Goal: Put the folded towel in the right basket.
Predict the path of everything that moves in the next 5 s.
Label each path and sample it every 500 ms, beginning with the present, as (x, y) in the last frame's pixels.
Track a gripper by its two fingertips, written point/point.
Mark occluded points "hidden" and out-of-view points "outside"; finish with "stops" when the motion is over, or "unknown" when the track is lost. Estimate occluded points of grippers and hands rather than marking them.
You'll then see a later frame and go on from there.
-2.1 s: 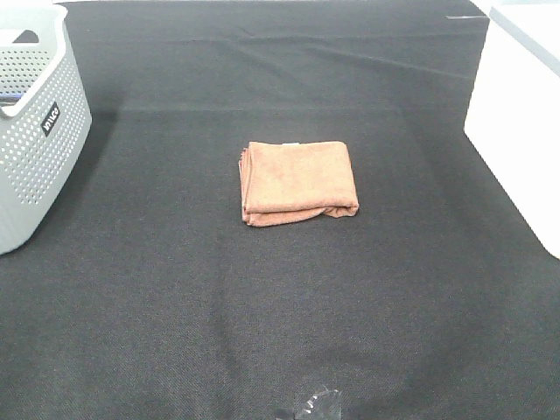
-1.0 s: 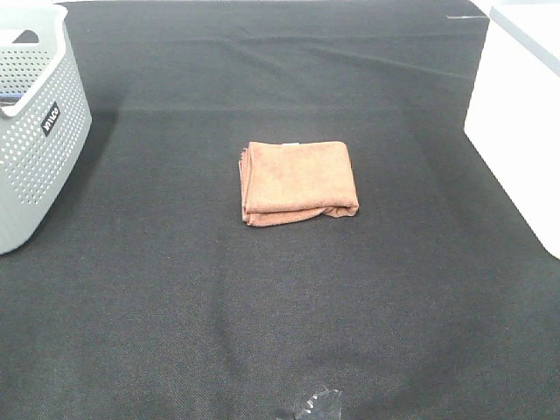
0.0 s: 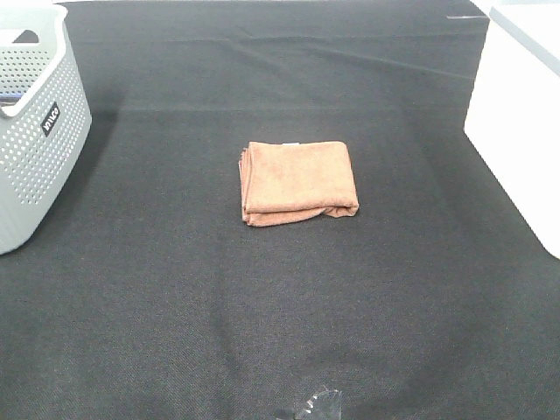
black robot gripper: outside outside outside outside outside outside (494, 39)/(498, 47) (399, 86)/(428, 107) (318, 130)/(369, 162) (326, 152)/(375, 179) (317, 159)/(360, 185)

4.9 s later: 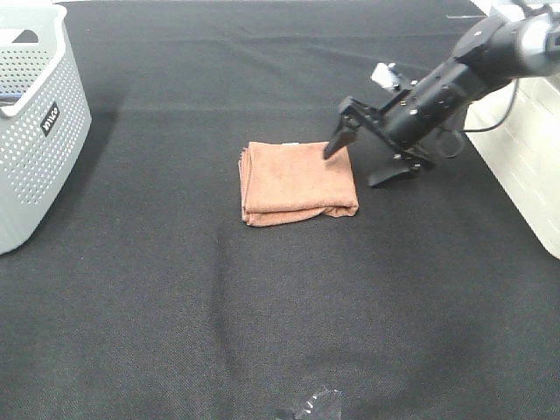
folded orange towel: (298, 182) (270, 184) (268, 178) (333, 57) hidden hidden hidden hidden hidden hidden hidden
black robot gripper: (325, 157)/(370, 184) (266, 177)/(292, 191) (268, 170)/(280, 177) (328, 44)/(334, 51) outside outside outside outside outside outside outside

